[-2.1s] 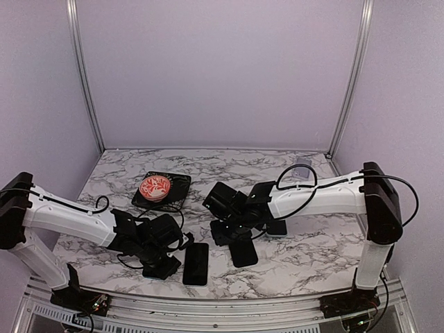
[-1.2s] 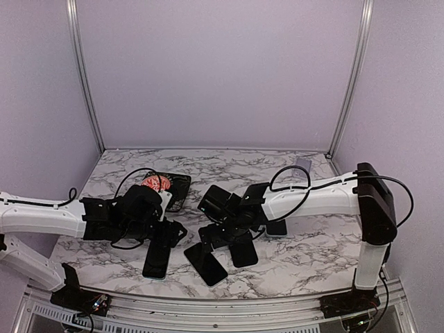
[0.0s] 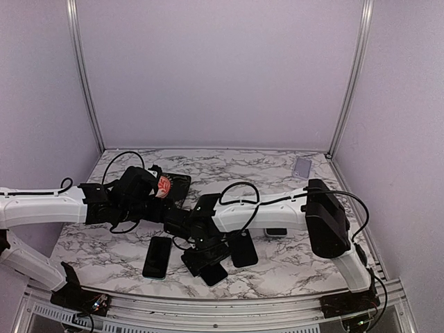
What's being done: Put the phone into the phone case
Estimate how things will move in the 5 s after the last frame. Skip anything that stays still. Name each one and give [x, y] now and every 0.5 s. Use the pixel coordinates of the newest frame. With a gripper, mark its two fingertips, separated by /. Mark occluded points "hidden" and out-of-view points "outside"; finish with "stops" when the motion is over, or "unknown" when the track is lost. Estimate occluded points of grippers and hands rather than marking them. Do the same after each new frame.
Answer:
silver-edged black phone: [205, 264] [205, 264] [207, 264] [209, 250] [233, 238] [237, 240] [240, 243] [241, 246] stops
robot's left gripper: [148, 202]/[175, 208] [144, 202]/[171, 207] [139, 202]/[166, 205] [145, 203]/[171, 205] [146, 204]/[172, 207] [148, 204]/[174, 207] stops
robot's right gripper: [196, 274]/[218, 261] [198, 273]/[216, 262] [199, 271]/[217, 259] [200, 255]/[220, 246] [223, 240]/[245, 235] [229, 244]/[251, 240] [231, 245]/[253, 241] [231, 248]/[252, 244] [231, 249]/[252, 246] [231, 256]/[260, 250] [228, 255]/[249, 250]

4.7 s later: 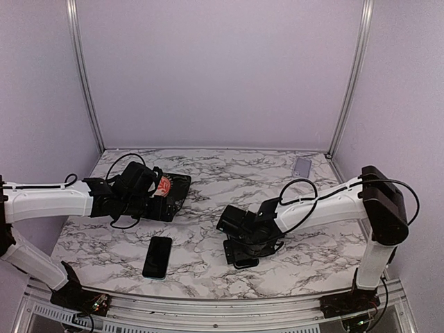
silver-edged black phone: [241, 248] [238, 248] [235, 240] [215, 191] [205, 179] [204, 178] [205, 179] [206, 193] [208, 206] [212, 206] [222, 191]
black phone case: [242, 248] [238, 248] [235, 241] [215, 191] [205, 179] [204, 178] [205, 178] [206, 192] [208, 204] [212, 204] [222, 189]
robot's left gripper: [150, 206]/[176, 210] [150, 206]/[176, 210] [151, 205]/[177, 209] [172, 172]/[190, 170] [188, 166]/[201, 165] [198, 166]/[204, 166] [202, 165]/[203, 165] [205, 182]/[205, 184] [206, 198]/[206, 201] [207, 188]/[207, 205] [210, 193]/[210, 205]
robot's right gripper: [231, 257]/[258, 251] [228, 255]/[249, 250] [226, 250]/[247, 245] [207, 202]/[231, 196] [196, 190]/[220, 182] [192, 191]/[216, 183] [192, 191]/[217, 182] [225, 194]/[240, 164] [213, 192]/[213, 190] [221, 190]/[221, 186] [232, 174]/[232, 171]

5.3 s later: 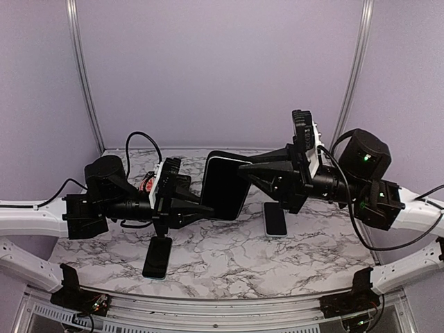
silver-edged black phone: [226, 187] [223, 186] [217, 179] [212, 173] [213, 186] [214, 206] [215, 213] [220, 199] [221, 190] [222, 199] [222, 204]
black phone case: [226, 186] [223, 185] [217, 177] [212, 171] [213, 185] [214, 205] [215, 212] [220, 198] [221, 188] [222, 198] [222, 203]
robot's left gripper: [213, 207]/[213, 208] [224, 206]/[224, 208] [216, 192]/[216, 194] [216, 193]/[216, 195] [214, 204]/[215, 206] [208, 221]/[208, 223] [208, 228]/[208, 231] [219, 212]/[219, 214] [224, 209]/[224, 211] [205, 180]/[209, 201] [211, 184]/[211, 185]
robot's right gripper: [239, 168]/[239, 164] [234, 167]/[234, 164] [224, 214]/[227, 195] [217, 209]/[217, 207] [237, 204]/[246, 168] [215, 202]/[219, 166] [213, 203]/[212, 200] [232, 197]/[241, 165] [220, 188]/[220, 186] [224, 196]/[224, 194] [222, 204]/[222, 201]

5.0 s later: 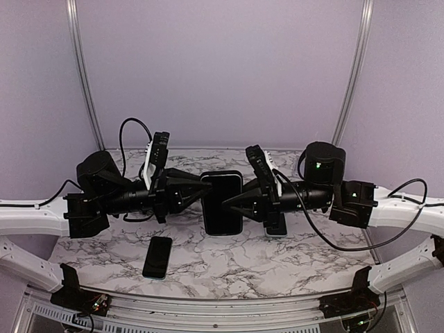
silver-edged black phone: [222, 204] [233, 208] [232, 212] [231, 216] [234, 220] stops
black phone case: [222, 203] [233, 208] [232, 212] [231, 216] [234, 220] stops
translucent lavender phone case: [302, 168] [302, 168] [302, 168] [302, 168] [302, 168] [302, 168] [302, 168] [302, 168] [302, 168] [270, 170] [222, 213]
robot's left gripper: [211, 184]/[211, 185] [173, 166]/[200, 170] [166, 175]/[193, 177] [165, 177]/[192, 179] [164, 177]/[191, 179] [164, 177]/[191, 179] [162, 177]/[189, 179] [164, 175]/[190, 177] [166, 177]/[192, 180] [162, 170]/[188, 170] [141, 163]/[166, 159]
robot's right gripper: [222, 204]/[222, 201] [243, 186]/[244, 186] [231, 208]/[232, 209] [231, 210]/[237, 213] [239, 213]/[247, 215] [236, 222]/[246, 221] [269, 178]/[282, 178] [295, 159]/[306, 161] [295, 168]/[295, 168] [277, 153]/[277, 153] [225, 246]/[225, 246]

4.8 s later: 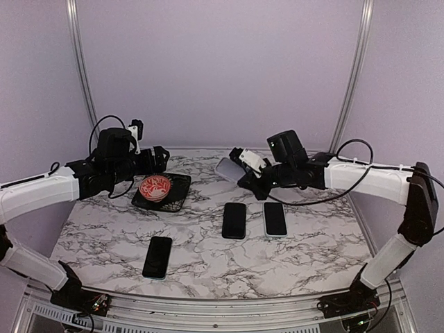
silver-edged black phone: [234, 221] [234, 221] [234, 221] [234, 221] [234, 221] [234, 221] [237, 221] [260, 222] [261, 220] [271, 221] [278, 220]
black phone case: [234, 221] [234, 221] [234, 221] [234, 221] [234, 221] [234, 221] [237, 221] [260, 222] [261, 220] [271, 221] [278, 220]
phone in light blue case: [275, 219] [275, 219] [275, 219] [275, 219] [275, 219] [275, 219] [276, 219] [284, 219] [284, 219] [292, 219] [300, 221]
translucent lavender phone case: [233, 172] [210, 260] [212, 266] [212, 266] [208, 261] [205, 258] [205, 258] [208, 257] [212, 255] stops
robot's left gripper: [143, 158]/[169, 155] [156, 180]/[174, 177] [180, 216]/[190, 219] [177, 256]/[182, 260] [183, 269]/[187, 272] [181, 264]/[185, 268] [180, 264]/[185, 268] [187, 262]/[192, 266] [192, 260]/[197, 264] [192, 260]/[197, 264] [196, 258]/[201, 263]
robot's right gripper: [239, 184]/[239, 184] [223, 267]/[223, 266] [225, 264]/[222, 259] [239, 270]/[239, 270] [223, 256]/[223, 256] [215, 228]/[215, 228] [222, 222]/[222, 222] [248, 226]/[248, 226] [240, 215]/[240, 215] [255, 211]/[255, 211] [265, 206]/[266, 206]

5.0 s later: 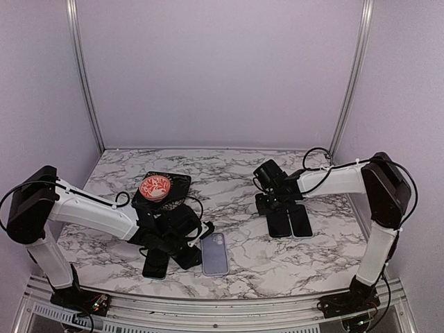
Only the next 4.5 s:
teal-edged black phone: [157, 257] [157, 257] [157, 257] [160, 258] [176, 263] [187, 267] [195, 270] [211, 267] stops
translucent lavender phone case: [214, 254] [217, 253] [217, 253] [217, 253] [217, 253] [228, 249] [246, 244] stops
robot's left gripper: [195, 259]/[200, 263] [179, 230]/[192, 236] [133, 243]/[138, 244] [141, 255]/[141, 255] [168, 263]/[168, 263] [169, 273]/[169, 273] [180, 277]/[180, 277] [188, 265]/[190, 266] [148, 212]/[176, 216] [143, 209]/[171, 214]
robot's right gripper: [265, 207]/[266, 207] [243, 212]/[245, 212] [221, 225]/[223, 224] [222, 226]/[224, 225] [227, 240]/[235, 238] [228, 246]/[229, 246] [254, 237]/[255, 237] [241, 231]/[257, 225] [199, 253]/[228, 243] [192, 269]/[219, 260]

